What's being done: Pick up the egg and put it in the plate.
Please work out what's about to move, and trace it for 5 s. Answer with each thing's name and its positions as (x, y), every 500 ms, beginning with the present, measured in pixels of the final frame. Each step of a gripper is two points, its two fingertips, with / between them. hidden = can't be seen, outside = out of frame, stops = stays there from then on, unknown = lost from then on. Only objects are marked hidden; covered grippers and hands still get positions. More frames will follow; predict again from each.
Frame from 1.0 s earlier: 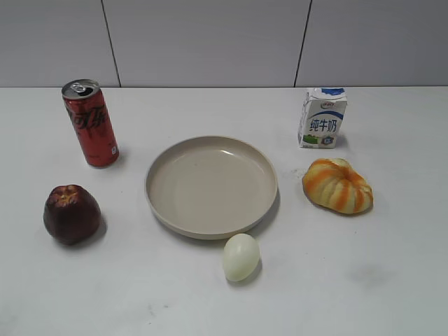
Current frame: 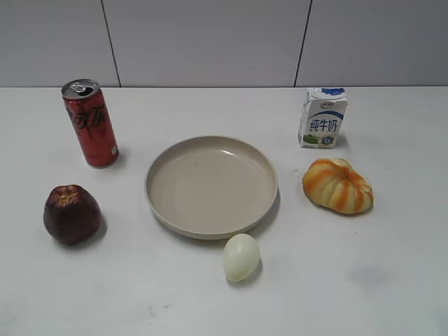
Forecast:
pale white egg: (241, 258) (241, 258) (241, 258) (241, 258) (250, 260) (240, 238) (224, 208) (207, 178) (200, 184) (196, 188) (195, 188)
robot's right gripper: outside (334, 199)/(377, 190) (239, 215)/(281, 213) (221, 247)/(268, 246) (229, 268)/(270, 265) (235, 235)/(268, 229) (206, 170)/(233, 159) (186, 179)/(221, 161) (223, 83)/(261, 76) (383, 46)/(428, 37) outside

